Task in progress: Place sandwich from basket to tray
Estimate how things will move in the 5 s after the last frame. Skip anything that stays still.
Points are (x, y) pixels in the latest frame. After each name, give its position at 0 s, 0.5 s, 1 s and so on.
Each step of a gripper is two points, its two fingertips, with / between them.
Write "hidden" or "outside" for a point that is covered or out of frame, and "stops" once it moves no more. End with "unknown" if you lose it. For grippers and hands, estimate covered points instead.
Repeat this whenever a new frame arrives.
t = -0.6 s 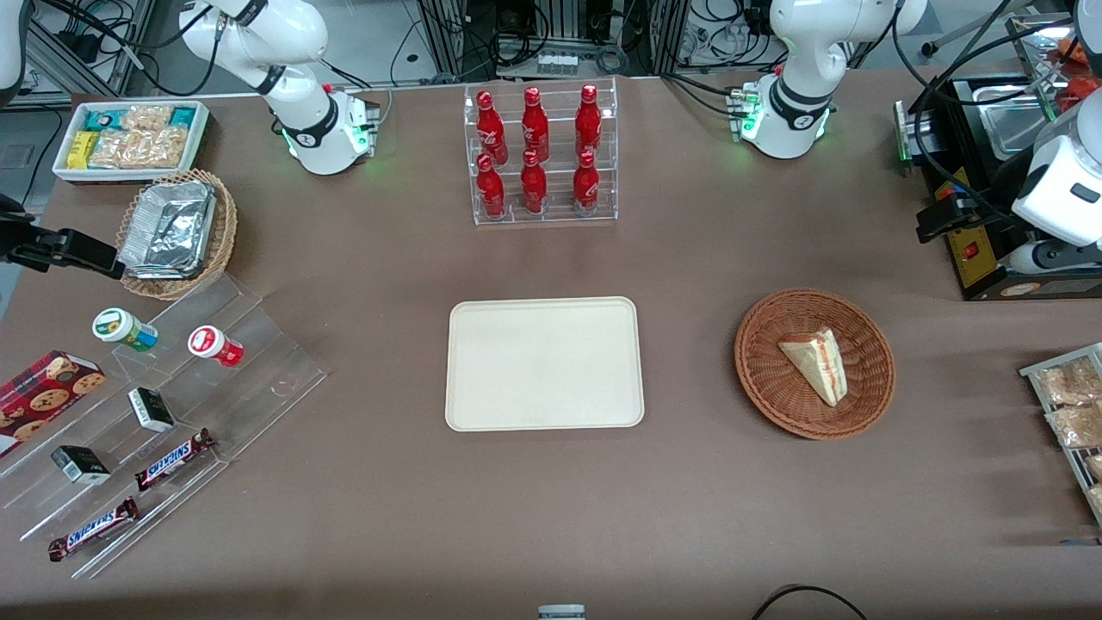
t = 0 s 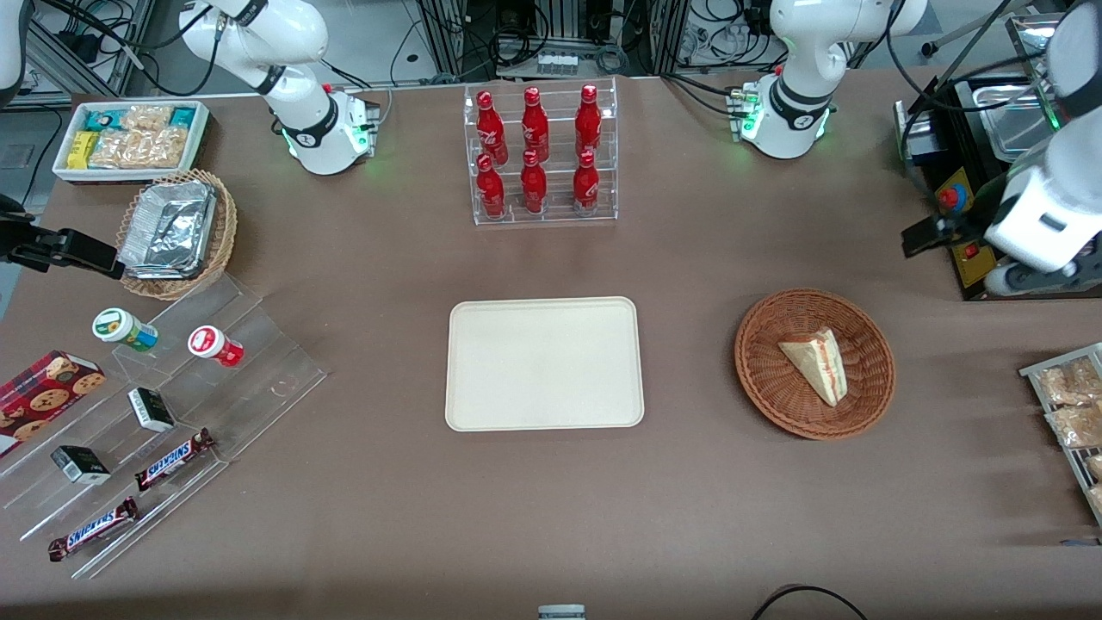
triangular sandwich: (818, 363) (818, 363) (818, 363) (818, 363) (818, 363) (819, 362) (804, 357) (735, 353) (642, 362) (584, 362) (566, 363)
gripper: (908, 251)/(975, 240) (863, 303)/(919, 291) (828, 337)/(872, 317) (810, 357)/(849, 334) (798, 360)/(832, 339) (806, 350)/(819, 342) (803, 336)/(811, 332) (728, 324)/(738, 322) (634, 329)/(643, 328) (579, 331)/(588, 331) (565, 340)/(573, 340)

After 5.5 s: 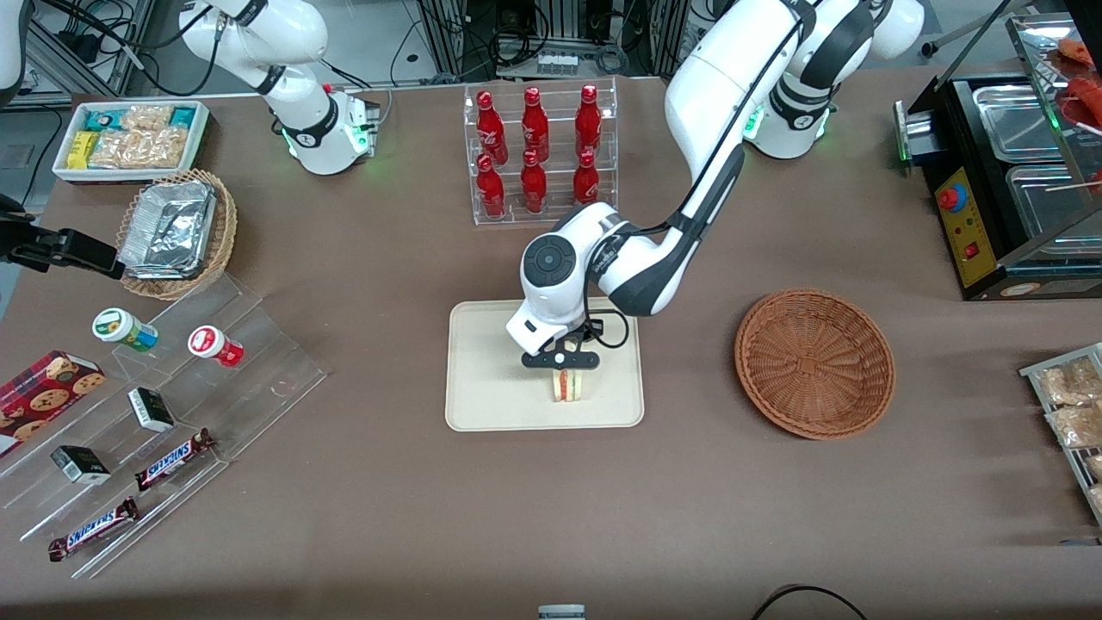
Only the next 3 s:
gripper: (564, 343)/(572, 343) (550, 342)/(581, 342) (541, 343)/(588, 342) (592, 367)/(645, 361) (687, 377)/(743, 369) (764, 363)/(822, 353) (851, 297)/(913, 284)

